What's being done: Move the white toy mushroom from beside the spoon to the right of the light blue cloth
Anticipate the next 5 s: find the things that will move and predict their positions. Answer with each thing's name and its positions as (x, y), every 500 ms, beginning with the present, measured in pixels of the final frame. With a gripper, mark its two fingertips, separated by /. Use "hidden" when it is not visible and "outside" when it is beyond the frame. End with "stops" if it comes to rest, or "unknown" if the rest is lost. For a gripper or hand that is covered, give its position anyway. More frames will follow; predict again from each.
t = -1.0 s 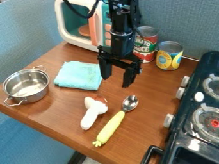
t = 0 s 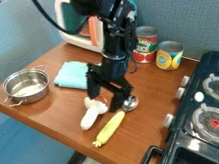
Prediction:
white toy mushroom: (94, 111) (94, 111) (94, 111) (93, 111) (91, 110) (100, 99) (126, 77) (134, 71) (124, 69) stops
black robot gripper: (92, 99)/(113, 112) (78, 108)/(98, 121) (72, 110)/(91, 121) (78, 114)/(96, 123) (80, 118)/(90, 124) (90, 107)/(100, 113) (116, 85)/(125, 89) (124, 80)/(133, 83) (115, 77)/(123, 81) (113, 78)/(122, 81) (107, 76)/(121, 81)

